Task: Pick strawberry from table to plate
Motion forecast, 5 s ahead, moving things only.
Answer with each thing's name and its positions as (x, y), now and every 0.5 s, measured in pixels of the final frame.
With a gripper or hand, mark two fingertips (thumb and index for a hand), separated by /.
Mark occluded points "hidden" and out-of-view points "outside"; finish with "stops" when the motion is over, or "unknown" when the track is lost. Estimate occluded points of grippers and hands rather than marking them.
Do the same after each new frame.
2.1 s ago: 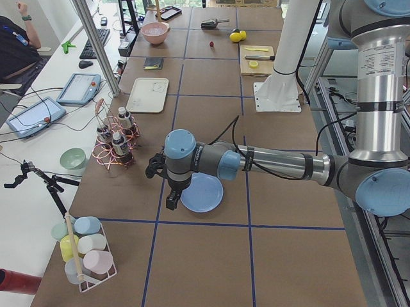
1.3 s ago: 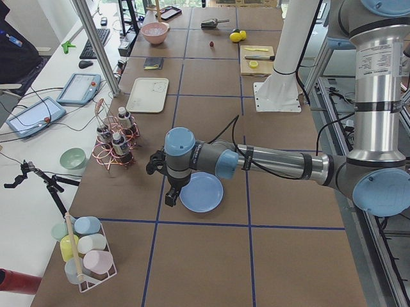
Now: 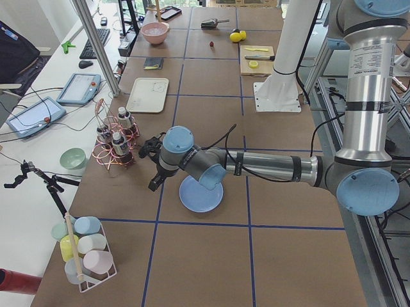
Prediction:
blue plate: (201, 192) (201, 192) (201, 192) (201, 192) (201, 192) (202, 188) (202, 175) (204, 147) (205, 115) (206, 89) (207, 91)
robot's left gripper: (155, 188)/(170, 172) (164, 206)/(174, 188) (179, 210)/(184, 195) (189, 215)/(192, 203) (194, 216)/(197, 205) (197, 212)/(199, 205) (198, 199)/(199, 197) (196, 166)/(197, 165) (193, 122)/(193, 121) (206, 102)/(206, 101) (212, 103)/(212, 103)

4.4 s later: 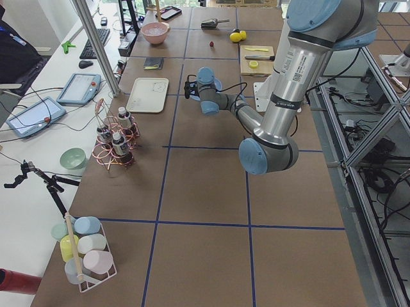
human hand on the left: outside outside outside (30, 77)/(32, 82) (42, 68)/(45, 72) (54, 59)/(58, 62) (66, 50)/(70, 52) stops
human hand on the right: outside outside outside (43, 58)/(46, 61) (47, 54)/(50, 58) (50, 51)/(53, 54) (54, 47)/(56, 51) (53, 48)/(56, 51) stops
robot's left gripper: (204, 103)/(204, 102) (211, 103)/(211, 102) (211, 103)/(211, 103) (207, 106)/(207, 105) (205, 108)/(205, 100) (191, 111)/(195, 98) (164, 130)/(173, 117) (158, 151)/(167, 135) (157, 155)/(165, 138) stops
robot's right gripper: (200, 9)/(198, 5) (200, 8)/(198, 4) (200, 8)/(198, 5) (200, 8)/(198, 5) (199, 8)/(197, 4) (198, 14)/(195, 10) (202, 31)/(199, 27) (208, 41)/(205, 36) (210, 46)/(207, 41) (210, 47)/(206, 42) (209, 49)/(206, 44)

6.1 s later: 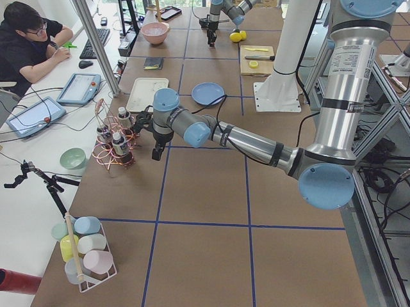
small red strawberry: (211, 44) (212, 44) (212, 44) (211, 44) (205, 48) (202, 64) (203, 81) (205, 87) (208, 93) stops
human hand on the left: (66, 49)/(70, 52) (66, 49)/(70, 52) (66, 49)/(70, 51) (66, 49)/(69, 51) (67, 49)/(71, 52) (67, 50)/(72, 52) (67, 50)/(71, 52) (58, 50)/(63, 53) (49, 50)/(54, 54) stops
human hand on the right: (49, 52)/(51, 56) (49, 53)/(51, 56) (48, 53)/(50, 57) (47, 54)/(50, 57) (45, 55)/(48, 58) (44, 54)/(45, 57) (40, 53)/(39, 57) (40, 57)/(40, 63) (40, 62)/(40, 68) stops
robot's left gripper: (158, 159)/(166, 142) (158, 159)/(165, 142) (158, 159)/(166, 142) (158, 159)/(165, 143) (159, 162)/(166, 145) (162, 180)/(167, 161) (153, 206)/(160, 185) (152, 209)/(160, 188) (154, 210)/(161, 189) stops
robot's right gripper: (209, 49)/(208, 46) (211, 48)/(208, 45) (212, 49)/(209, 45) (211, 47)/(209, 46) (204, 51)/(203, 49) (199, 66)/(199, 64) (201, 83)/(201, 80) (204, 98)/(204, 94) (205, 97)/(205, 94) (206, 97)/(206, 94) (204, 95)/(205, 87)

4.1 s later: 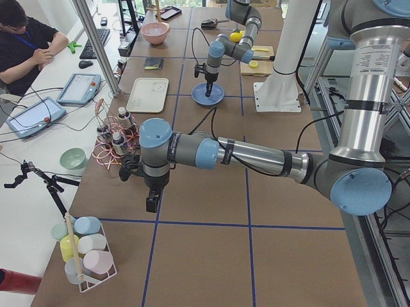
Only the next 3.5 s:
robot's left gripper: (154, 211)/(161, 189) (154, 211)/(161, 189) (157, 214)/(164, 192) (170, 226)/(177, 204) (178, 225)/(183, 202) (176, 221)/(181, 199) stops
robot's right gripper: (205, 97)/(206, 94) (206, 98)/(206, 93) (201, 90)/(202, 81) (186, 51)/(185, 43) (190, 23)/(187, 16) (202, 7)/(201, 0) (206, 6)/(205, 1) (206, 7)/(206, 1)

